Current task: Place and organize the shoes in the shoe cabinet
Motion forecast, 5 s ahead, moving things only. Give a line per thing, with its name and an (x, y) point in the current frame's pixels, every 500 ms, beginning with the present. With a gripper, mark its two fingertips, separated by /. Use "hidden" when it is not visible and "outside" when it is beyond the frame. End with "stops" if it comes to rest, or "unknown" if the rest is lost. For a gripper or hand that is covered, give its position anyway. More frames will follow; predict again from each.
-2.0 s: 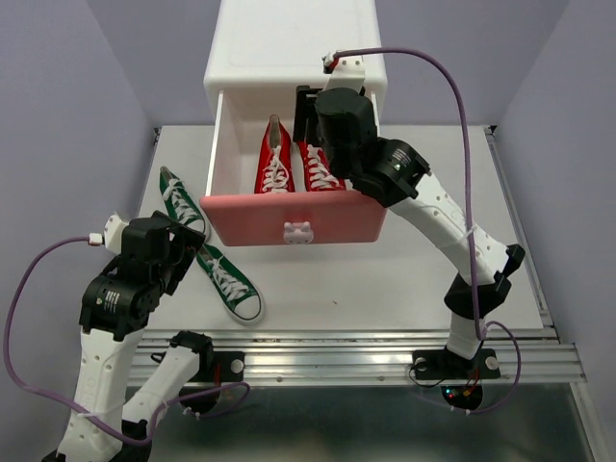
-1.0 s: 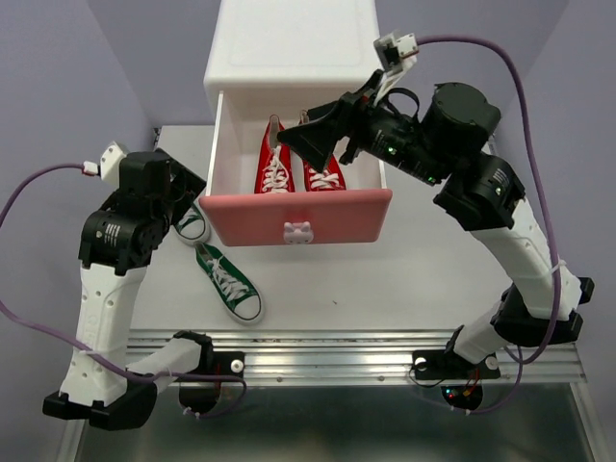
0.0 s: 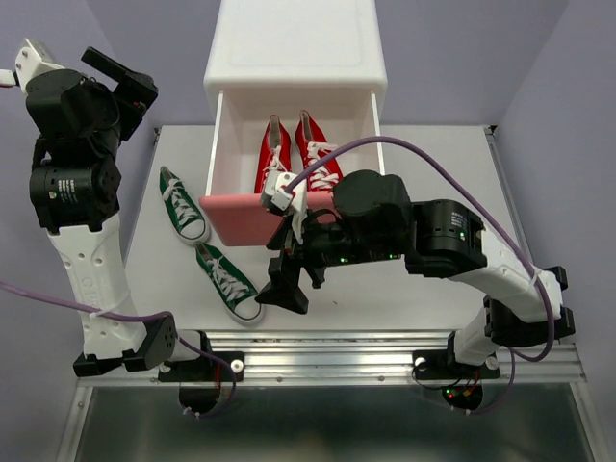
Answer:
dark pink drawer: (296, 173) (296, 173) (297, 173) (295, 172) (289, 165) (290, 151) (296, 139) (296, 123) stops
red sneaker: (320, 161) (320, 161) (320, 160) (319, 158) (315, 154) (314, 134) (313, 110) hidden hidden hidden hidden
red sneaker: (274, 164) (274, 164) (275, 163) (274, 161) (270, 155) (273, 133) (278, 110) hidden hidden hidden hidden
robot's left gripper: (120, 113)/(146, 77) (152, 73)/(177, 44) (194, 79)/(223, 58) (202, 78)/(226, 62) (205, 71)/(220, 62) (205, 71)/(219, 62) (206, 71)/(219, 63) (203, 74)/(214, 67) (207, 90)/(219, 83) (207, 91)/(219, 83) (209, 96)/(221, 88)
robot's right gripper: (254, 294)/(266, 245) (266, 291)/(284, 247) (282, 275)/(313, 240) (283, 236)/(311, 223) (274, 222)/(300, 215) (272, 196)/(297, 191) (285, 171)/(309, 164) (286, 132)/(308, 126) (287, 166)/(323, 152) (285, 209)/(319, 202) (279, 185)/(314, 188)

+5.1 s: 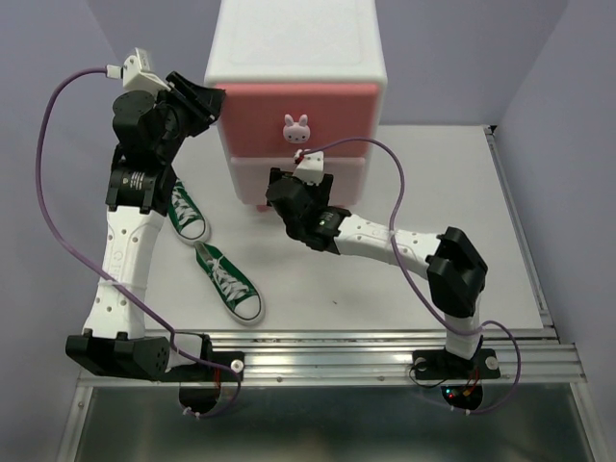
light pink drawer: (298, 179) (298, 179) (299, 190) (296, 213) (295, 218) stops
green sneaker: (231, 284) (231, 284) (231, 284) (231, 284) (231, 284) (231, 284) (231, 284) (231, 284) (231, 284) (228, 283) (214, 278)
robot's left gripper: (211, 100)/(223, 92) (219, 120)/(230, 112) (222, 124)/(234, 116) (222, 125)/(234, 117) (222, 134)/(234, 126) (215, 144)/(234, 132) (173, 166)/(202, 142) (192, 261)/(214, 233) (202, 270)/(222, 242) (202, 284)/(218, 263) (209, 270)/(209, 270)
robot's right gripper: (280, 184)/(313, 187) (289, 185)/(309, 187) (288, 210)/(310, 211) (280, 266)/(302, 265) (279, 279)/(307, 277) (274, 287)/(311, 274) (289, 248)/(329, 237) (354, 190)/(394, 199) (361, 201)/(399, 210) stops

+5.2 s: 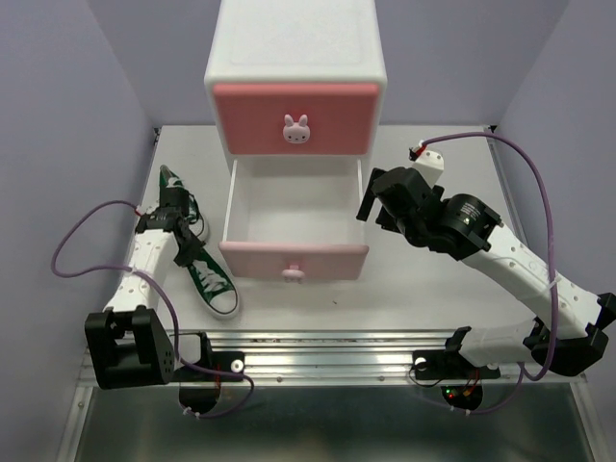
green sneaker: (209, 276) (181, 200) (180, 132) (249, 143) (272, 182) (287, 203) (301, 209) (311, 212) (321, 215) (326, 219) (327, 220)
robot's left gripper: (191, 260)/(191, 260) (127, 184)/(128, 183) (169, 116)/(170, 115) (235, 133)/(236, 132) (258, 175)/(259, 174) (274, 191)/(276, 190) (294, 195)/(296, 195) (309, 194)/(311, 193) (313, 198)/(315, 198) (314, 201)/(316, 200) (316, 204)/(318, 204)
robot's right gripper: (364, 204)/(403, 214) (365, 202)/(404, 211) (368, 203)/(407, 212) (370, 200)/(408, 210) (371, 202)/(410, 210) (371, 205)/(410, 212) (374, 207)/(413, 214) (379, 206)/(418, 214) (382, 204)/(422, 213) (384, 205)/(423, 215) (389, 206)/(427, 217)

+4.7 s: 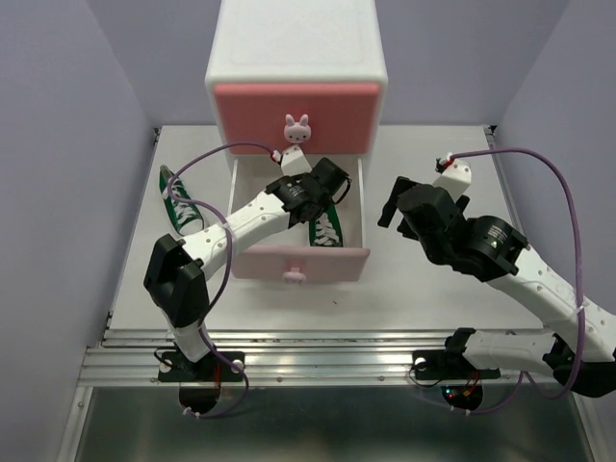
green sneaker: (184, 207) (184, 207) (184, 207) (184, 207) (184, 207) (184, 207) (184, 207) (184, 207) (184, 207) (171, 162) (224, 145)
robot's left gripper: (315, 203)/(316, 202) (320, 203)/(322, 203) (317, 202)/(334, 196) (309, 202)/(340, 192) (248, 185)/(280, 168) (175, 189)/(201, 163) (153, 211)/(178, 190) (157, 203)/(181, 186) (171, 188)/(171, 188) (140, 127)/(140, 127) (218, 122)/(218, 122)
robot's right gripper: (386, 206)/(425, 217) (389, 206)/(427, 217) (389, 206)/(427, 217) (389, 206)/(428, 217) (389, 207)/(429, 217) (377, 209)/(416, 215) (373, 209)/(412, 215) (366, 208)/(405, 213) (361, 207)/(400, 211) (365, 204)/(403, 210) (368, 204)/(407, 211)

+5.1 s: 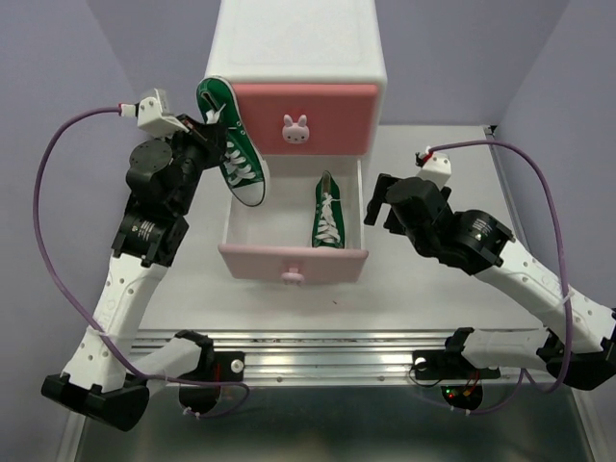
green sneaker: (234, 142) (260, 185) (266, 202) (269, 211) (273, 215) stops
robot's left gripper: (223, 123)/(223, 123) (256, 165)/(256, 165) (263, 184)/(263, 184) (268, 194)/(268, 194) (273, 198)/(273, 198) (275, 204)/(275, 204) (275, 204)/(275, 204) (269, 189)/(292, 183) (253, 181)/(286, 169) (265, 190)/(295, 178) (306, 227)/(338, 220)
robot's right gripper: (370, 204)/(409, 211) (379, 207)/(417, 216) (377, 210)/(414, 219) (375, 210)/(412, 219) (371, 212)/(410, 219) (374, 210)/(412, 218) (380, 208)/(418, 217) (380, 209)/(418, 218) (379, 208)/(417, 217) (341, 181)/(380, 188) (330, 56)/(371, 67)

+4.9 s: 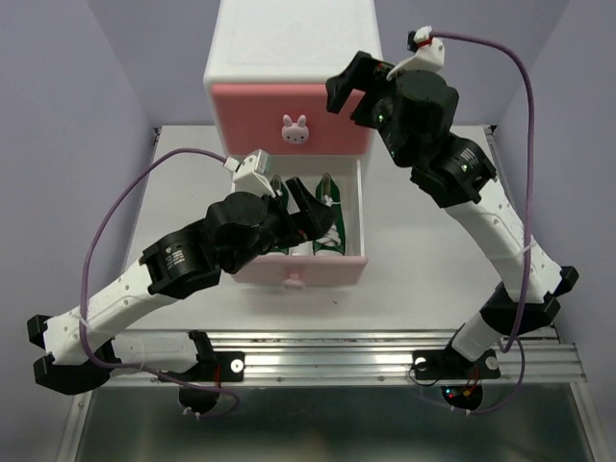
light pink drawer: (295, 223) (295, 223) (295, 223) (295, 223) (295, 222) (296, 216) (297, 207) (298, 185) (297, 179) stops
green sneaker: (329, 218) (329, 218) (329, 218) (329, 218) (329, 217) (329, 207) (329, 193) (329, 164) hidden hidden hidden
green sneaker: (273, 219) (273, 219) (273, 219) (273, 219) (273, 217) (274, 208) (276, 194) (277, 165) hidden hidden hidden
robot's left gripper: (303, 219)/(335, 211) (315, 288)/(348, 280) (282, 334)/(318, 324) (274, 299)/(307, 285) (276, 286)/(304, 278) (283, 267)/(305, 262) (286, 248)/(307, 242) (287, 195)/(307, 186) (282, 192)/(308, 181) (209, 175)/(239, 150) (188, 216)/(216, 189)
robot's right gripper: (330, 79)/(371, 90) (310, 47)/(350, 50) (316, 39)/(355, 41) (321, 44)/(360, 46) (324, 45)/(362, 48) (324, 47)/(364, 48) (326, 48)/(365, 49) (327, 49)/(366, 50) (330, 50)/(369, 52) (356, 30)/(397, 41) (424, 129)/(461, 147)

